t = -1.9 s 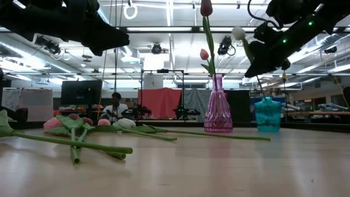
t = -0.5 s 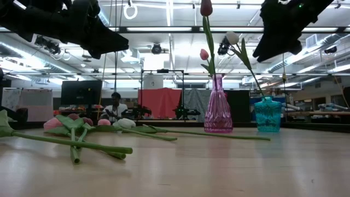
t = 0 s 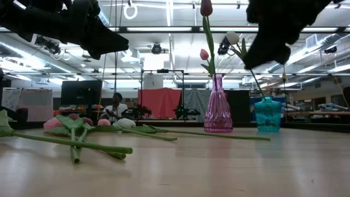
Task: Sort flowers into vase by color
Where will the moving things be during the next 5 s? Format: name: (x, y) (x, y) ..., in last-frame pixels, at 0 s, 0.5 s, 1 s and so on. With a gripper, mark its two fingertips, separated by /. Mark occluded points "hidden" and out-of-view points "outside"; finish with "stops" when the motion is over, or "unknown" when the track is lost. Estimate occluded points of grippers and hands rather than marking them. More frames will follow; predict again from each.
white tulip: (180, 131) (180, 131) (180, 131) (166, 82) (152, 33) (161, 8) (176, 4) (178, 8) (179, 14) (188, 22) (194, 20)
pink tulip: (131, 131) (131, 131) (131, 131) (122, 131) (113, 131) (110, 131) stops
robot's left gripper: (129, 47)/(128, 42) (129, 43)/(130, 37) (129, 43)/(130, 38) (130, 32)/(129, 24) (130, 27)/(126, 16) (153, 9)/outside outside (181, 15)/(181, 15) (190, 41)/(190, 41) (195, 53)/(196, 53) (198, 49)/(198, 47)
robot's right gripper: (244, 64)/(246, 71) (254, 131)/(254, 132) (260, 143)/(259, 142) (261, 124)/(261, 124) (230, 62)/(230, 62) (201, 19)/(201, 19) (188, 14)/(189, 14) (195, 15)/(199, 19) (187, 5)/(192, 12) outside/(185, 3) outside/(184, 1)

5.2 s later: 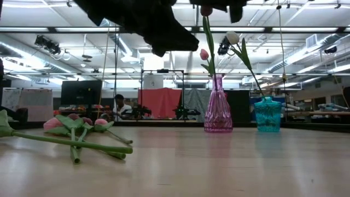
white tulip: (196, 19) (241, 16) (260, 30) (260, 39) (259, 47) (256, 50) (263, 57) stops
robot's left gripper: (197, 46)/(198, 41) (166, 40)/(165, 34) (150, 46)/(149, 41) (149, 50)/(148, 46) (149, 52)/(148, 48) (147, 57)/(146, 53) (148, 55)/(146, 51) (144, 64)/(142, 61) (131, 80)/(127, 77) (107, 100)/(101, 99) (111, 123)/(103, 127)
robot's right gripper: (190, 0)/(190, 1) outside (252, 24)/(252, 24) (252, 32)/(253, 32) (255, 54)/(256, 54) (257, 52)/(262, 56) (267, 53)/(271, 56) (276, 50)/(280, 57) (273, 41)/(275, 52) (260, 59)/(261, 64) (237, 69)/(235, 75)

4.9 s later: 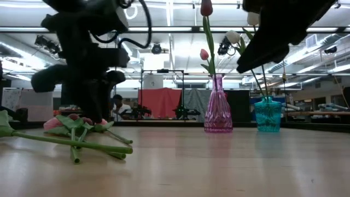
pink tulip: (110, 131) (109, 131) (112, 124) (130, 113) (141, 107) (143, 110) (160, 97) (159, 48) hidden hidden (150, 19)
dark red tulip: (73, 133) (73, 133) (59, 136) (57, 136) stops
dark red tulip: (84, 131) (84, 131) (93, 132) (80, 134) (73, 135) (76, 135) stops
pink tulip: (77, 137) (77, 137) (66, 139) (57, 139) (52, 140) stops
tulip with long green stem: (46, 139) (46, 139) (36, 142) (34, 143) stops
robot's left gripper: (109, 121)/(101, 124) (108, 136)/(101, 140) (121, 124)/(121, 124) (144, 107)/(144, 107) (144, 106)/(144, 106) (160, 97)/(157, 99) (172, 94)/(169, 94) (174, 37)/(173, 32) outside outside (175, 32)/(175, 31)
robot's right gripper: (241, 65)/(240, 71) (225, 68)/(225, 75) (222, 67)/(222, 74) (202, 81)/(204, 86) (201, 97)/(203, 99) (206, 106)/(206, 106) (206, 97)/(206, 97) (196, 26)/(196, 26) (194, 10)/(194, 10) (195, 22)/(197, 24) (233, 17)/(234, 26)

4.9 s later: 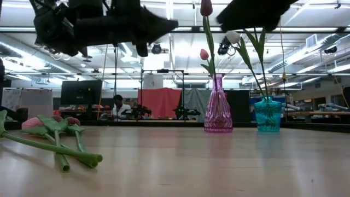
pink tulip: (147, 16) (163, 30) (176, 34) (191, 47) (201, 52) (202, 45) (200, 43) (199, 44) (196, 51) (192, 58) (188, 66)
pink tulip: (212, 78) (212, 78) (212, 78) (212, 78) (211, 78) (210, 77) (207, 77) (207, 77) (200, 78) (192, 79) (183, 81)
robot's left gripper: (177, 26)/(177, 25) (179, 43)/(179, 43) (191, 47)/(191, 47) (210, 60)/(210, 60) (212, 61)/(212, 61) (209, 56)/(210, 55) (207, 51)/(207, 50) (205, 50)/(205, 49) (204, 61)/(204, 61) (203, 78)/(203, 78) (194, 84)/(194, 84)
robot's right gripper: (218, 21)/(222, 28) (278, 21)/(277, 31) (278, 33)/(279, 40) (278, 35)/(279, 42) (275, 37)/(277, 43) (275, 36)/(277, 43) (274, 36)/(276, 43) (274, 36)/(276, 42) (273, 34)/(275, 41) (271, 33)/(273, 40) (270, 33)/(272, 40)

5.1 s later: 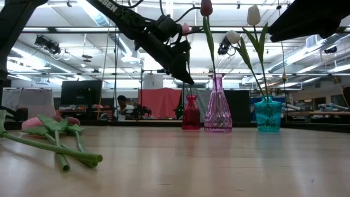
pink tulip: (188, 65) (184, 72) (184, 76) stops
dark red tulip: (56, 136) (56, 136) (56, 136) (59, 137) (62, 138) (65, 138) (73, 135) (95, 104) (117, 80) (135, 73) (152, 65)
dark red tulip: (77, 135) (77, 135) (77, 135) (78, 135) (79, 135) (81, 135) (84, 134) (86, 133) stops
tulip with long green stem: (33, 143) (33, 143) (33, 143) (35, 143) (37, 142) (40, 142) (48, 143) (52, 144) stops
robot's left gripper: (193, 84)/(194, 84) (184, 83)/(186, 83) (169, 68)/(169, 67) (86, 94)/(77, 89) (50, 125)/(28, 125) (69, 120)/(48, 122) (75, 139)/(60, 142) (88, 105)/(87, 105) (142, 72)/(142, 72) (149, 67)/(148, 67) (152, 65)/(152, 65)
robot's right gripper: (269, 33)/(272, 40) (268, 34)/(271, 41) (268, 30)/(271, 37) (259, 44)/(262, 47) (231, 31)/(234, 36) (211, 43)/(214, 48) (207, 39)/(210, 45) (203, 35)/(205, 44) (201, 37)/(203, 45) (202, 42)/(203, 47) (205, 54)/(205, 54)

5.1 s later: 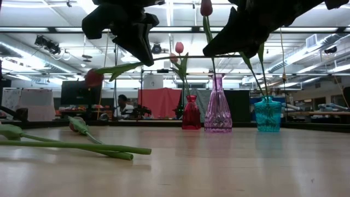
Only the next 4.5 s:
dark red tulip: (156, 63) (146, 88) (135, 113) (131, 125) (143, 100) (155, 76) (162, 76) (161, 55) (150, 25) hidden
robot's left gripper: (152, 65)/(151, 65) (153, 64)/(147, 64) (133, 103)/(127, 106) (131, 135)/(126, 140) (137, 112)/(137, 112) (153, 76)/(153, 76) (161, 70)/(159, 70) (188, 45)/(184, 44) (186, 26)/(184, 20) outside
robot's right gripper: (205, 54)/(205, 54) (204, 58)/(204, 59) (205, 79)/(206, 82) (197, 71)/(199, 75) (199, 71)/(199, 75) (200, 73)/(200, 82) (206, 88)/(206, 89) (204, 89)/(204, 89) (199, 38)/(199, 38) (198, 1)/(199, 1)

